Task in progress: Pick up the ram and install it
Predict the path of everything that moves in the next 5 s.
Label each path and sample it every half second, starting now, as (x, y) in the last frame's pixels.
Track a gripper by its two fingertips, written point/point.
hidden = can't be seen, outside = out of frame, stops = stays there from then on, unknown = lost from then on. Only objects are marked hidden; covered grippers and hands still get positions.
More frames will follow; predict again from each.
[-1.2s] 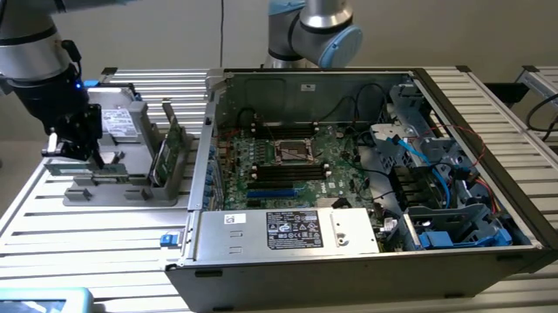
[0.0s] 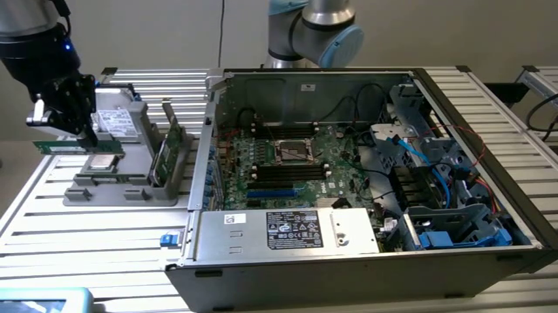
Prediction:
green RAM stick: (78, 147) (84, 141) (89, 134) (95, 128) (100, 122) (110, 117) (122, 113) (135, 109) (149, 107) (165, 107) (181, 106)
gripper: (91, 145)/(90, 146) (96, 135)/(95, 136) (101, 125)/(100, 126) (106, 120)/(106, 121) (114, 118)/(113, 119) (122, 113)/(121, 114) (133, 108)/(132, 109) (148, 106)/(148, 107) (164, 105)/(164, 106) (180, 105)/(180, 106) (196, 104)/(196, 105)

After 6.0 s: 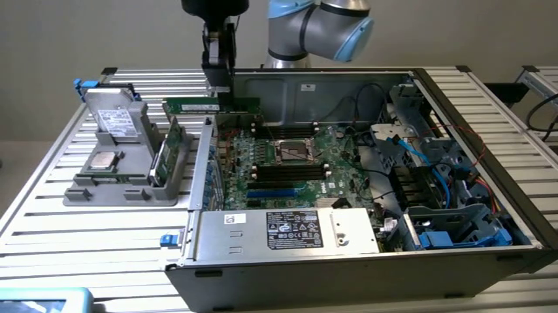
green RAM stick: (212, 105) (229, 104) (245, 104) (260, 105) (272, 105) (278, 104) (282, 102) (285, 100) stops
gripper: (228, 103)/(228, 104) (244, 103)/(244, 104) (260, 103)/(260, 104) (275, 103)/(275, 104) (287, 104)/(287, 104) (292, 103)/(292, 103) (295, 100)/(295, 101) (298, 98)/(298, 99) stops

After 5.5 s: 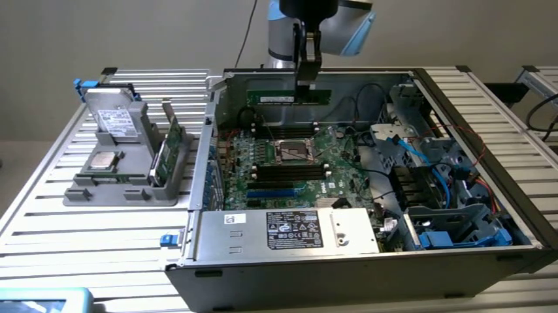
green RAM stick: (289, 97) (289, 99) (288, 103) (288, 106) (288, 108) (290, 111) (291, 113) (291, 116) (292, 118) (292, 121) (292, 123)
gripper: (301, 95)/(301, 96) (301, 97)/(301, 98) (300, 101)/(300, 102) (300, 105)/(300, 106) (299, 106)/(299, 107) (301, 108)/(302, 109) (304, 111)/(304, 112) (304, 114)/(304, 115) (304, 116)/(304, 117) (304, 119)/(304, 120) (304, 121)/(304, 122)

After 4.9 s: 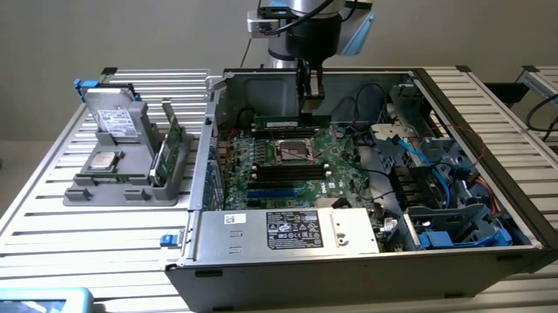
green RAM stick: (292, 123) (292, 126) (292, 130) (293, 132) (293, 135) (293, 136) (293, 137) (294, 139) (294, 141) stops
gripper: (304, 120)/(304, 121) (304, 124)/(304, 125) (304, 128)/(304, 129) (304, 131)/(304, 132) (305, 134)/(305, 134) (304, 134)/(305, 135) (304, 136)/(304, 137) (304, 137)/(305, 138) (305, 139)/(305, 140) stops

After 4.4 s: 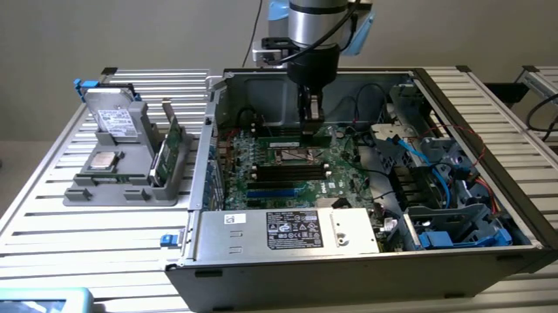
green RAM stick: (295, 143) (295, 143) (295, 144) (295, 147) (295, 149) (295, 152) stops
gripper: (305, 141)/(306, 141) (305, 142)/(306, 142) (306, 142)/(306, 143) (306, 143)/(306, 144) (306, 146)/(306, 146) (306, 148)/(306, 149) (306, 152)/(306, 153) stops

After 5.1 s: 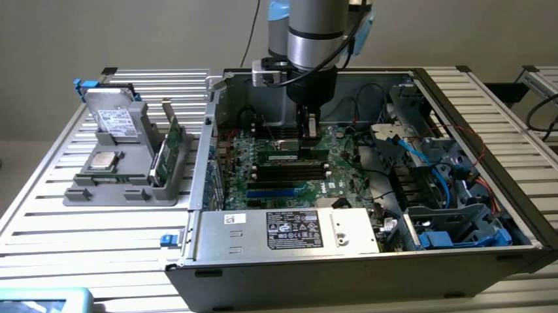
green RAM stick: (293, 156) (293, 157) (293, 159) (292, 161) (292, 163) stops
gripper: (303, 154)/(303, 155) (303, 155)/(303, 155) (303, 157)/(303, 157) (302, 159)/(303, 160) (302, 161)/(303, 162) stops

